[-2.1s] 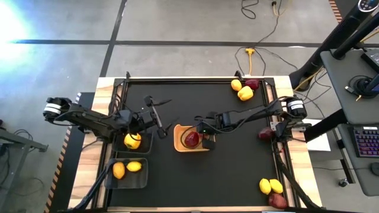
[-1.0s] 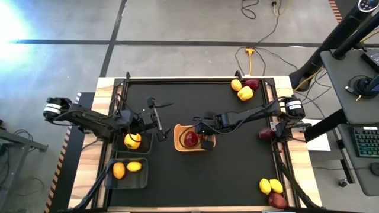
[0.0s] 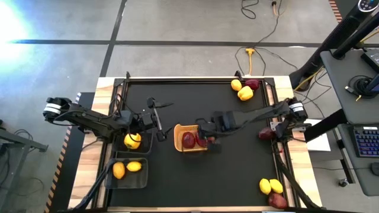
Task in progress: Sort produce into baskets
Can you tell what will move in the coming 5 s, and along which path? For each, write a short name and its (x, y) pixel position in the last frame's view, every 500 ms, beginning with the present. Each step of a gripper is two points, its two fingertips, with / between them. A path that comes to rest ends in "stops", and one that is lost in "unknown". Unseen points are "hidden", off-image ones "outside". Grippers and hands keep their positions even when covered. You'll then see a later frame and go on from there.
purplish red fruit: (203, 138) (203, 138) (203, 138) (203, 138) (203, 138) hidden hidden hidden hidden (199, 146) (198, 146)
red apple: (277, 201) (277, 201) (277, 201) (277, 201) (271, 196) (240, 173) (209, 149) (193, 137) (199, 135) (204, 136) (205, 136)
left gripper: (174, 104)/(172, 127) (174, 104)/(174, 126) (174, 104)/(179, 122) stops
right gripper: (203, 129)/(205, 146) (238, 163)/(248, 177) (263, 190)/(274, 201) (271, 193)/(277, 207) (268, 189)/(270, 203) (237, 166)/(240, 180) (207, 143)/(209, 157) (191, 131)/(194, 145) (197, 129)/(199, 143) (212, 126)/(214, 143) (241, 125)/(244, 142)

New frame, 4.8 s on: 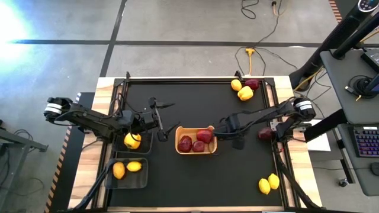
dark maroon fruit: (266, 134) (266, 134) (266, 134) hidden hidden (191, 134) (191, 133) (192, 133) (197, 134) stops
right gripper: (228, 124)/(231, 141) (261, 127)/(264, 143) (260, 127)/(263, 140) (239, 124)/(241, 136) (204, 121)/(205, 134) (192, 127)/(193, 139) (189, 127)/(191, 140) (190, 127)/(192, 140) (195, 126)/(196, 141) (216, 104)/(216, 119) (240, 84)/(235, 97)

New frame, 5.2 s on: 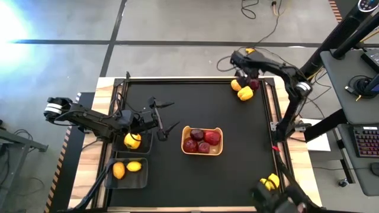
glossy dark red fruit: (252, 85) (252, 85) (244, 86) (236, 87) (226, 108) (214, 144) (214, 147) stops
yellow bell pepper: (245, 93) (245, 95) (244, 96) (244, 98) (243, 98) (243, 98) (243, 98) (243, 98) (243, 98) (243, 99) (242, 105)
right gripper: (249, 78)/(242, 89) (253, 79)/(247, 91) (246, 80)/(240, 92) (239, 82)/(234, 94) (227, 102)/(225, 114) (211, 138)/(214, 151) (221, 124)/(221, 137) (233, 105)/(230, 120) (244, 90)/(237, 104) (247, 94)/(235, 103) (246, 100)/(237, 108)

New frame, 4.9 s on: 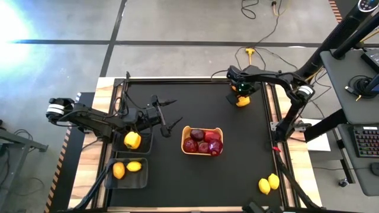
yellow bell pepper: (242, 100) (240, 134) (239, 167) (212, 179) (194, 183) (191, 181) (193, 180) (195, 179) (196, 179) (194, 179) (182, 169)
left gripper: (177, 100)/(183, 117) (181, 124)/(183, 144) (185, 147)/(182, 171) (170, 165)/(170, 185) (163, 178)/(165, 196) (170, 179)/(171, 197) (178, 178)/(181, 195) (187, 177)/(190, 194) (193, 175)/(196, 190) (195, 173)/(197, 186) (183, 163)/(186, 175)
right gripper: (246, 95)/(236, 103) (241, 128)/(239, 139) (236, 162)/(242, 175) (212, 173)/(212, 186) (196, 176)/(192, 189) (193, 175)/(188, 188) (196, 175)/(190, 187) (198, 174)/(192, 186) (199, 174)/(193, 186) (199, 172)/(194, 187) (203, 171)/(199, 189)

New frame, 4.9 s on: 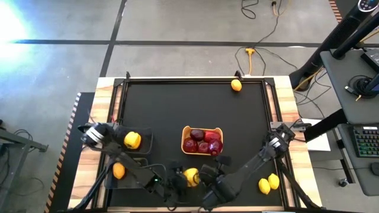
yellow bell pepper: (191, 177) (153, 143) (144, 137) stops
yellow lemon: (264, 186) (264, 186) (264, 186) (264, 186) hidden (264, 186) (264, 187) (261, 191) (222, 184) (197, 179) (189, 179)
left gripper: (192, 171)/(195, 183) (151, 136)/(158, 149) (142, 131)/(148, 144) (141, 130)/(149, 147) (151, 149)/(155, 170) (157, 160)/(159, 183) (158, 161)/(160, 185) (158, 163)/(160, 187) (158, 168)/(158, 192) (164, 173)/(163, 194) (178, 170)/(178, 191)
right gripper: (201, 169)/(197, 187) (211, 176)/(205, 194) (210, 174)/(204, 191) (208, 165)/(201, 181) (240, 170)/(244, 185) (257, 177)/(267, 190) (258, 182)/(269, 191) (256, 186)/(266, 194) (222, 179)/(223, 189) (199, 174)/(196, 185) (192, 175)/(189, 185)

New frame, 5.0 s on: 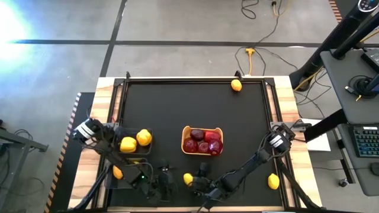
yellow lemon: (189, 179) (190, 181) (190, 181) (191, 180) (189, 184) (150, 181) hidden (134, 174) stops
left gripper: (178, 170)/(178, 191) (185, 171)/(185, 191) (187, 172)/(187, 190) (191, 175)/(190, 187) (190, 179)/(190, 189) (150, 175)/(153, 185) (136, 169)/(140, 178) (131, 168)/(140, 178) (141, 176)/(149, 190) (154, 173)/(157, 191) (157, 172)/(159, 190)
right gripper: (192, 175)/(189, 185) (193, 177)/(190, 187) (194, 176)/(190, 186) (194, 176)/(191, 186) (201, 175)/(196, 189) (214, 177)/(210, 193) (218, 177)/(215, 193) (243, 175)/(246, 191) (262, 177)/(272, 189) (268, 182)/(279, 188) (269, 184)/(280, 189)

